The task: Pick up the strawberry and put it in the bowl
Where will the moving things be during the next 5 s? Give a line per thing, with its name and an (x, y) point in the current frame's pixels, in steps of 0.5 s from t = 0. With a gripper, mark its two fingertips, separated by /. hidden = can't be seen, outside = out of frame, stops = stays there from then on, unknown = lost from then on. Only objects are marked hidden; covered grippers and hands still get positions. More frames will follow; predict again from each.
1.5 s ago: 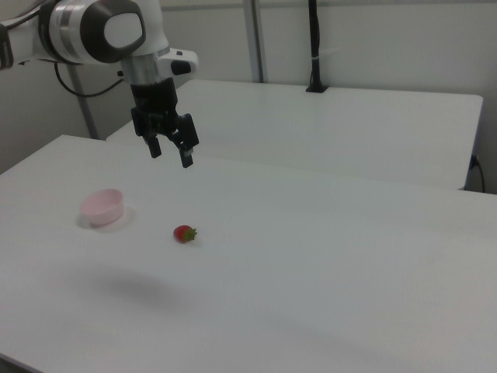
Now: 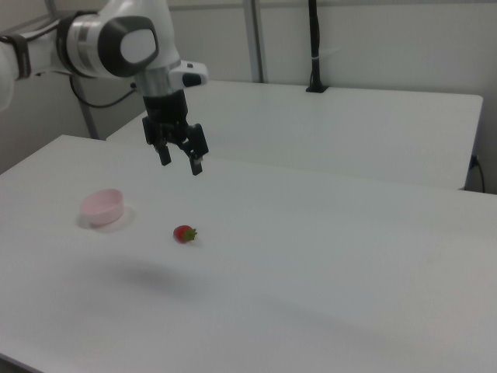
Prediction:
red strawberry: (185, 234) (185, 234) (185, 234) (184, 234) (180, 235) (179, 237) (178, 238) (169, 231) (149, 217) (129, 203) (111, 195)
gripper: (198, 173)/(170, 165) (194, 188)/(161, 184) (203, 204)/(168, 207) (197, 223)/(166, 229) (189, 232)/(173, 235) (189, 232)/(171, 236) (190, 232)/(166, 236) (187, 235)/(169, 238) (186, 238)/(169, 240) (156, 202)/(141, 203) (111, 196)/(96, 198)

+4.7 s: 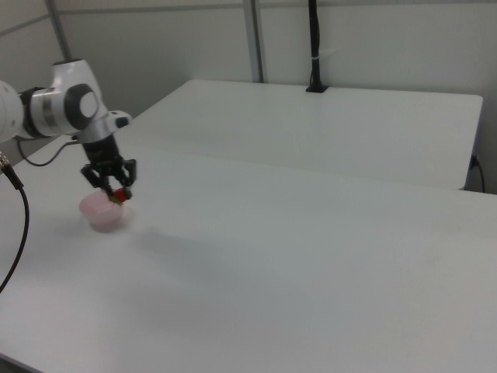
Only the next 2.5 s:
red strawberry: (119, 196) (103, 195) (102, 199) (105, 204) (106, 208) (106, 208)
gripper: (131, 198)/(116, 200) (110, 195)/(95, 195) (114, 192)/(88, 193) (138, 171)/(109, 171) (169, 166)/(140, 162) (176, 164)/(147, 158)

